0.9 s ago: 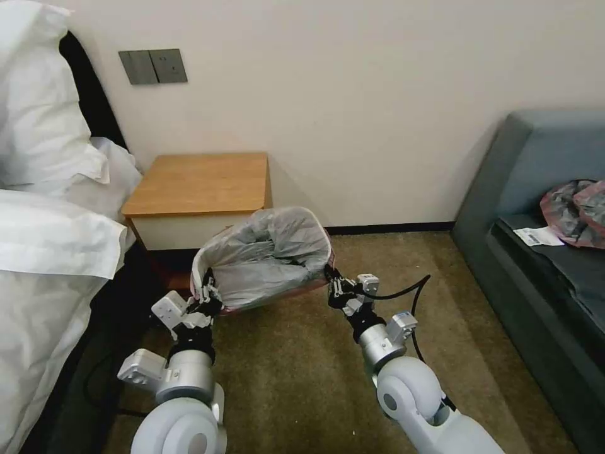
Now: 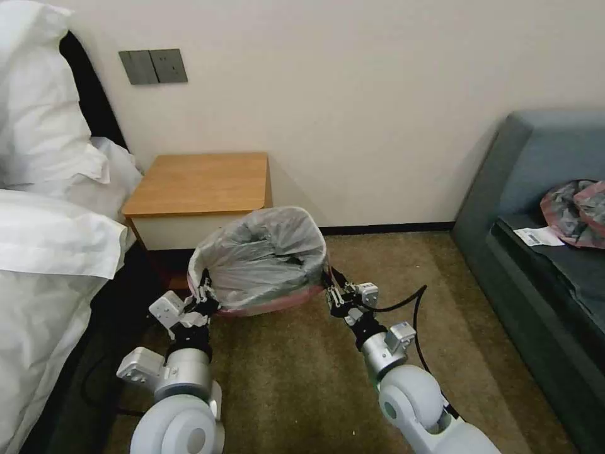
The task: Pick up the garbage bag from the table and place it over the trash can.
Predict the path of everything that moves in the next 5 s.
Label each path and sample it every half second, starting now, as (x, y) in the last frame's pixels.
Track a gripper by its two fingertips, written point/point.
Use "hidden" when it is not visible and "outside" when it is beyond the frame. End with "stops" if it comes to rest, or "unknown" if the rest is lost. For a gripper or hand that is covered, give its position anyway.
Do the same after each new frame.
translucent gray garbage bag: (258, 261) (255, 269) (258, 283) (265, 291) (268, 296) (275, 299) (285, 302) (290, 304) (287, 303) (281, 308) (279, 307)
small plastic trash can: (257, 260) (255, 268) (258, 282) (264, 291) (267, 296) (272, 299) (280, 302) (284, 302) (282, 303) (278, 308) (279, 308)
robot's left gripper: (203, 272)/(205, 270) (200, 280)/(202, 278) (204, 277)/(207, 276) (215, 281)/(219, 280) (219, 284)/(222, 283) (227, 283)/(231, 283) (244, 285)/(248, 285) (247, 288)/(251, 288) (240, 283)/(244, 283) (237, 291)/(240, 291) (231, 292)/(235, 291)
robot's right gripper: (333, 270)/(323, 271) (365, 267)/(334, 275) (385, 221)/(351, 238) (312, 268)/(310, 271) (284, 291)/(284, 292) (271, 291)/(271, 291) (266, 296)/(266, 296) (267, 295)/(266, 295) (261, 293)/(261, 293) (272, 288)/(272, 288) (285, 294)/(285, 294)

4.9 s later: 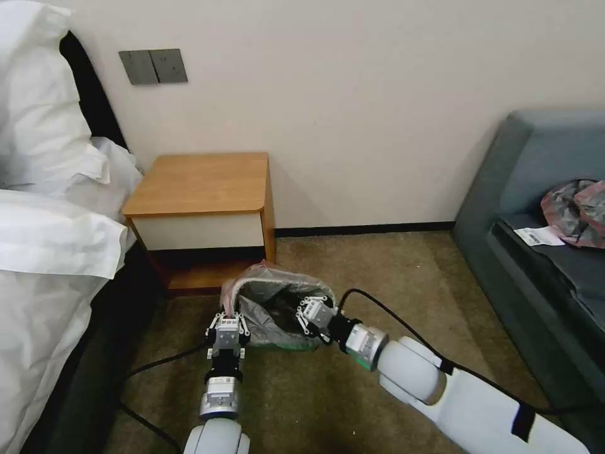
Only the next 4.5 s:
translucent gray garbage bag: (279, 307) (282, 307) (295, 317) (304, 337) (306, 350) (306, 354) (307, 348) (308, 342) stops
small plastic trash can: (278, 308) (282, 308) (294, 318) (302, 337) (305, 350) (305, 354) (305, 348) stops
robot's left gripper: (233, 291)/(237, 291) (231, 297)/(234, 297) (244, 301)/(247, 301) (252, 317)/(255, 317) (255, 329)/(257, 329) (252, 333)/(263, 331) (241, 335)/(270, 329) (228, 318)/(264, 312) (220, 295)/(259, 294) (217, 295)/(256, 294)
robot's right gripper: (283, 294)/(283, 295) (295, 270)/(295, 270) (358, 252)/(351, 256) (388, 255)/(358, 268) (389, 263)/(346, 282) (385, 264)/(342, 282) (385, 264)/(342, 283) (383, 268)/(341, 283) (387, 279)/(345, 285) (389, 281)/(348, 286)

